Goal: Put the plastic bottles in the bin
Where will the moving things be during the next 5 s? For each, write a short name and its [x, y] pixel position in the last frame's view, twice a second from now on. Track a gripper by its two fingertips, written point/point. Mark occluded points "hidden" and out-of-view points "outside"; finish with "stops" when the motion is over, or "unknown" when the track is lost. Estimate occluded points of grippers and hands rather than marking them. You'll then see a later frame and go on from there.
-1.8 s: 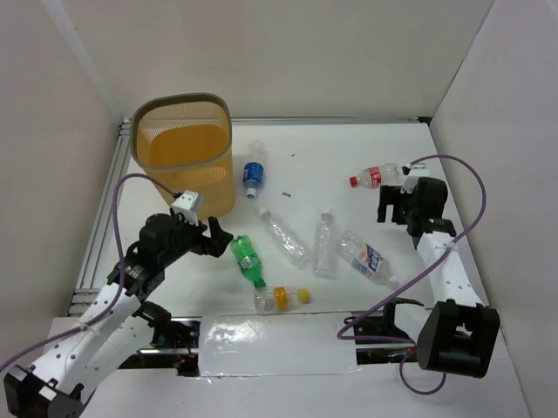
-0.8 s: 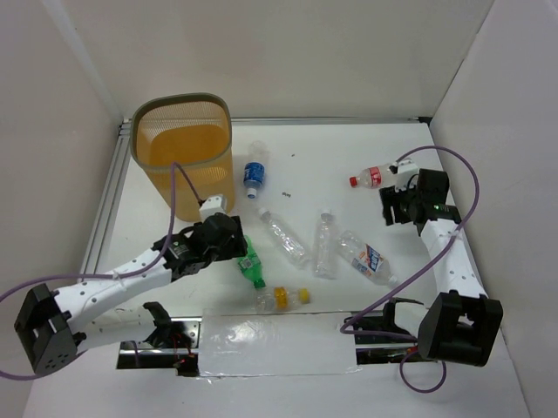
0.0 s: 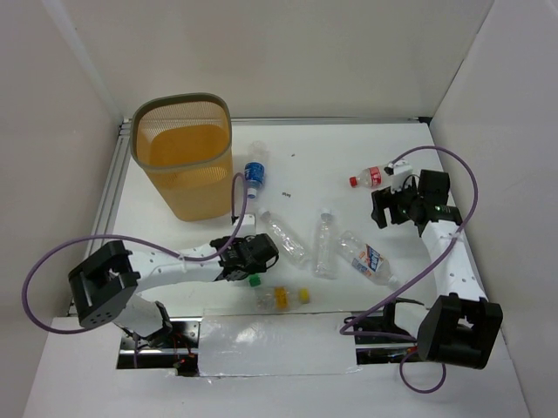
green plastic bottle: [246, 259] [216, 169] [192, 105] [195, 164] [183, 182] [183, 182] [183, 182] [183, 182] [183, 182] hidden hidden
clear bottle with blue and orange label: [367, 259] [368, 260] [369, 261] [370, 261] [371, 258] [343, 198] [278, 121] [217, 92] [197, 133] [193, 174] [194, 175]
small bottle with yellow cap and orange label: [281, 298] [281, 298] [281, 298] [281, 298] [281, 298] [281, 298] [281, 298] [281, 298] [281, 298] [281, 297] [291, 270]
robot's left gripper: [239, 262]/[259, 261] [267, 182]/[291, 185] [172, 104]/[195, 96] [168, 121]/[201, 113] [254, 192]/[282, 214] [264, 256]/[281, 285] [266, 276]/[280, 306] [262, 286]/[276, 315] [260, 285]/[276, 312] [268, 289]/[279, 309] [273, 274]/[287, 294]
robot's right gripper: [372, 216]/[395, 206] [353, 235]/[368, 215] [343, 246]/[356, 224] [346, 257]/[359, 234] [352, 261]/[360, 248] [341, 180]/[350, 164] [255, 130]/[262, 108] [204, 92]/[213, 71] [189, 117]/[204, 93] [316, 42]/[342, 23] [382, 144]/[401, 140]

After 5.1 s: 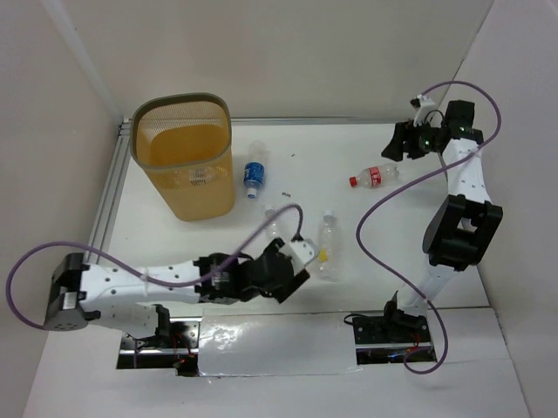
small bottle with yellow cap and orange label: [296, 259] [226, 136] [198, 153] hidden hidden hidden hidden hidden hidden hidden hidden
bottle with red cap and red label: [376, 176] [376, 176] [376, 176] [376, 176] [376, 176] [375, 177] [371, 176] [307, 112] [243, 115] [194, 132] [190, 157]
robot's left gripper: [279, 262]/[295, 282] [213, 137]/[238, 136] [176, 134]/[208, 125] [208, 118]/[243, 123] [239, 207]/[267, 221] [242, 221]/[270, 234] [248, 226]/[276, 240] [245, 264]/[272, 276] [245, 274]/[271, 284] [248, 269]/[274, 278] [262, 256]/[291, 262]
robot's right gripper: [382, 153]/[399, 148] [390, 157]/[399, 153] [386, 163]/[408, 149] [386, 178]/[392, 152] [364, 187]/[361, 162] [370, 188]/[366, 165] [366, 192]/[363, 176] [293, 127]/[294, 103] [207, 87]/[212, 57] [180, 124]/[187, 95] [293, 66]/[298, 61]

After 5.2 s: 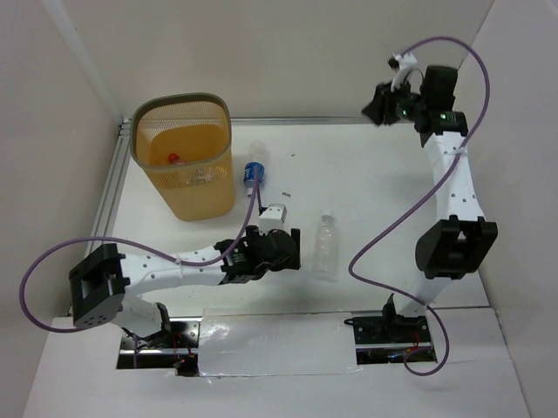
bottle with red cap and red label: [188, 169] [191, 169] [191, 169] hidden hidden hidden [201, 166] stops
clear unlabelled bottle with white cap: hidden hidden [295, 186] [209, 123] [180, 155] hidden [180, 162] stops
clear unlabelled bottle with white cap: [326, 246] [326, 246] [326, 247] [326, 247] [326, 247] [326, 248] [323, 242] [302, 189] [247, 105] [193, 145] [207, 153]
robot's left gripper: [269, 250]/[298, 252] [265, 248]/[288, 247] [281, 213]/[297, 214] [192, 123]/[208, 116] [155, 137]/[185, 123] [194, 152]/[225, 154] [226, 204]/[254, 211] [225, 243]/[250, 250] [230, 266]/[253, 274] [235, 265]/[258, 276] [265, 226]/[292, 239]
robot's right gripper: [359, 112]/[371, 106] [357, 181]/[376, 168] [357, 239]/[357, 207] [341, 237]/[333, 207] [328, 243]/[310, 219] [337, 252]/[316, 230] [339, 269]/[317, 251] [302, 200]/[294, 184] [220, 100]/[223, 77] [176, 125]/[185, 95] [343, 28]/[343, 28]

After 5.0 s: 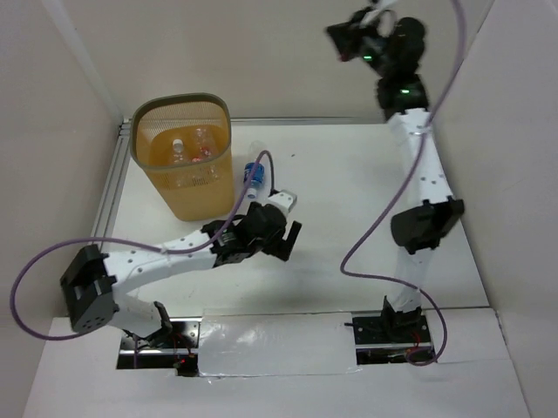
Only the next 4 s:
clear bottle with blue label: [255, 170] [255, 170] [255, 170] [255, 170] [268, 162] [286, 118] [204, 110] [202, 145] hidden
robot's left gripper: [264, 230]/[290, 244] [266, 182]/[293, 187] [241, 168]/[265, 173] [241, 173]/[261, 178] [264, 180]/[277, 184] [267, 113]/[285, 115] [192, 128]/[209, 124] [182, 122]/[215, 117] [240, 156]/[266, 176]
robot's right gripper: [324, 28]/[324, 28] [373, 158]/[388, 154] [377, 185]/[395, 177] [373, 193]/[392, 183] [374, 198]/[387, 191] [376, 204]/[381, 202] [370, 210]/[379, 203] [366, 215]/[387, 200] [377, 210]/[403, 203]

